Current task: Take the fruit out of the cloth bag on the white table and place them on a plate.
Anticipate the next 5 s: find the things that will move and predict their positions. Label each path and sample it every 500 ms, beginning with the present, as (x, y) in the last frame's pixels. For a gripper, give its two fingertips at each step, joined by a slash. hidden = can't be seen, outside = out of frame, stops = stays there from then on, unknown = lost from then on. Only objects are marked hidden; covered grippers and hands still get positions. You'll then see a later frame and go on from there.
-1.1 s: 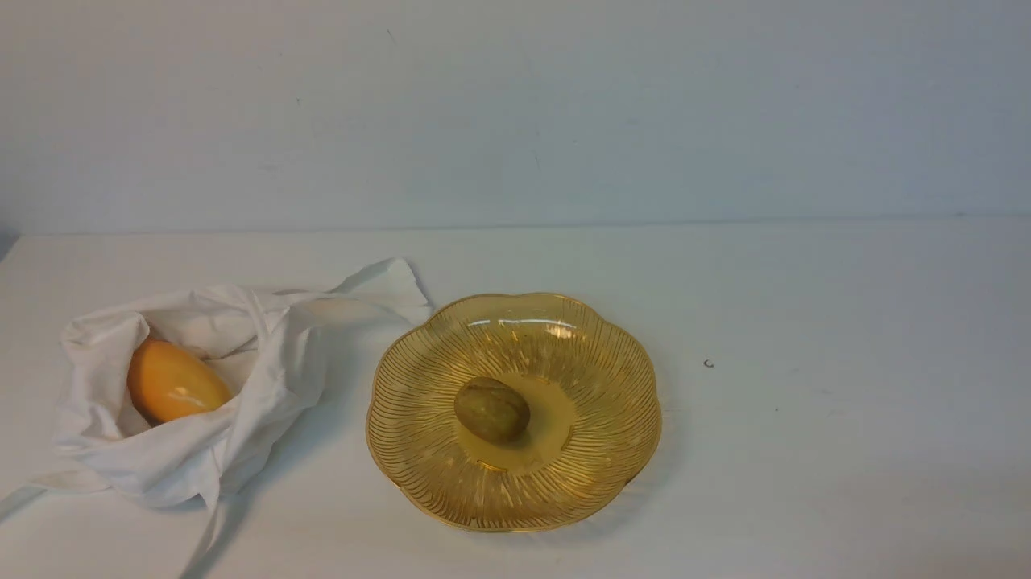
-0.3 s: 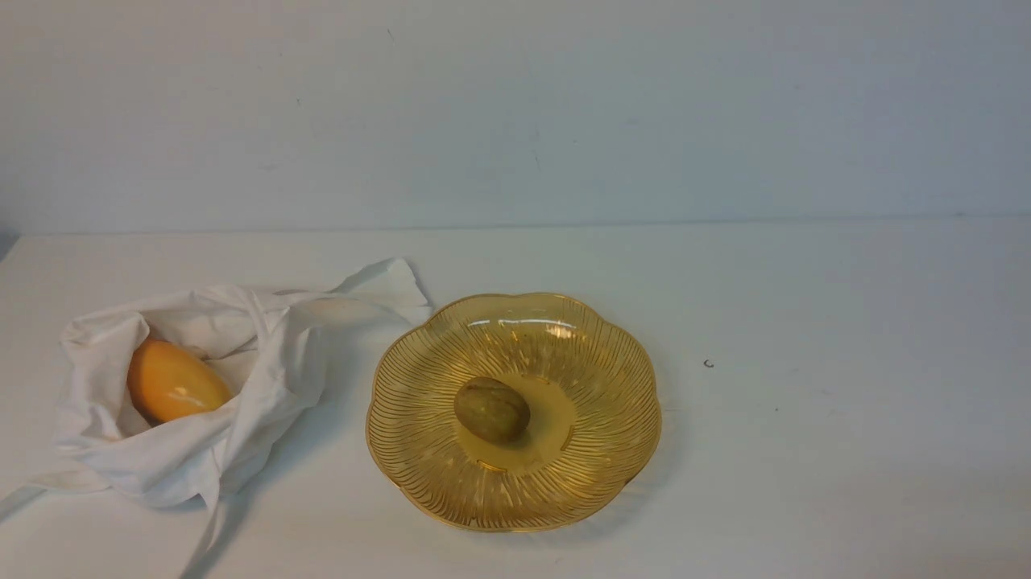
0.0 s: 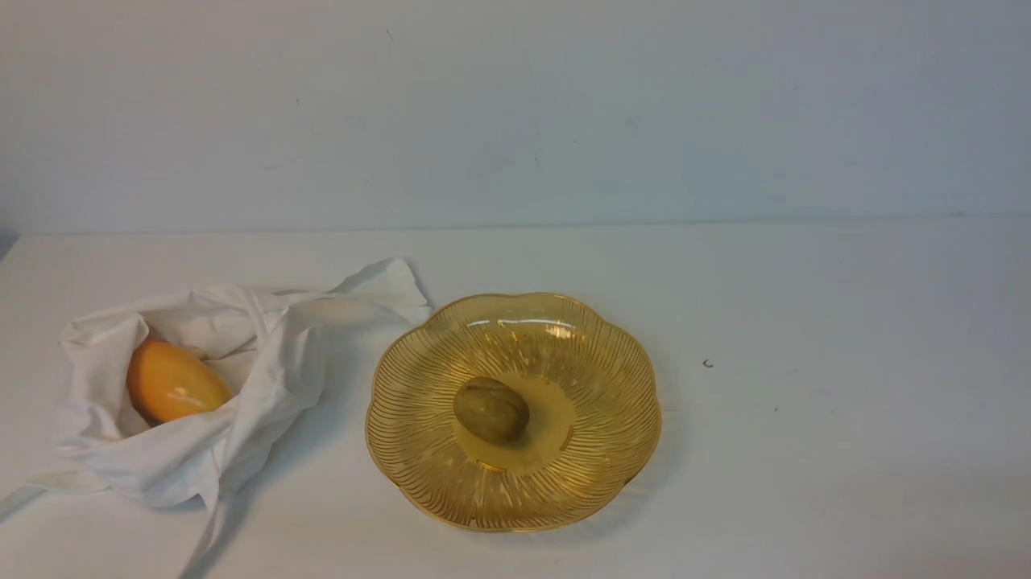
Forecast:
yellow-orange mango: (177, 384) (177, 384) (177, 384) (177, 384) (177, 384) (177, 385) (174, 391) (161, 383) (147, 374) (147, 368) (174, 368)
white cloth bag: (193, 392) (193, 392) (193, 392) (193, 392) (193, 392) (193, 393) (188, 395) (174, 388) (161, 382) (143, 366) (119, 332)
robot's left gripper: outside (115, 564)/(115, 564) (18, 415)/(18, 415) (186, 319)/(186, 319) (196, 330)/(204, 326) (159, 379)/(222, 345) (123, 414)/(196, 379) (147, 412)/(213, 372) (148, 425)/(206, 393) (84, 340)/(151, 312) (144, 377)/(209, 346)

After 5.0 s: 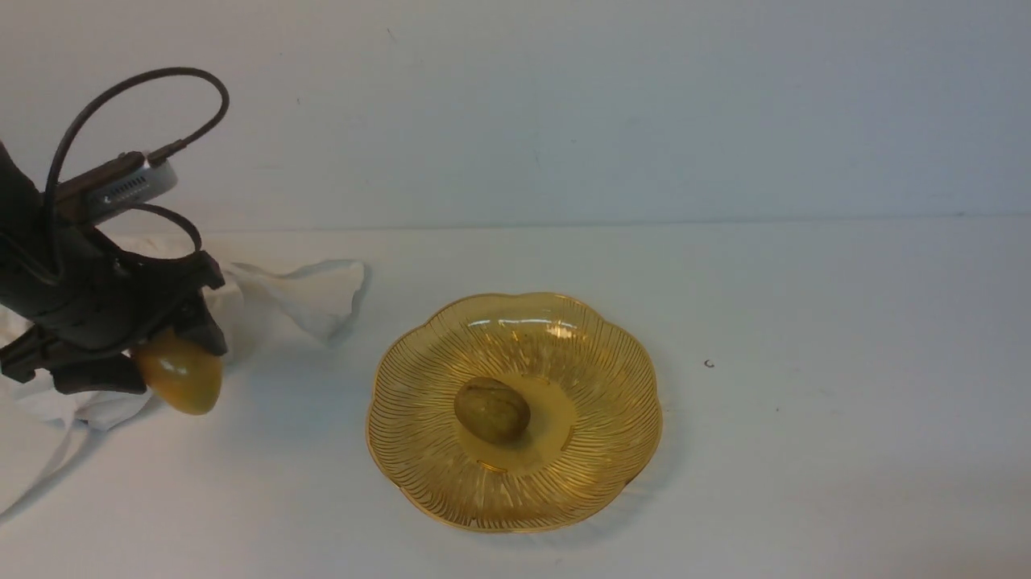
yellow-orange mango: (176, 368) (290, 340) (448, 417) (456, 431) (459, 417) stops
brown kiwi: (491, 410) (491, 410) (491, 410) (515, 394) (525, 384) stops
robot's left gripper: (151, 377)/(215, 346) (305, 287)/(362, 264) (426, 414)/(486, 406) (417, 427)/(491, 407) (386, 270)/(390, 270) (147, 108)/(147, 108) outside outside (25, 509)/(25, 509) outside outside

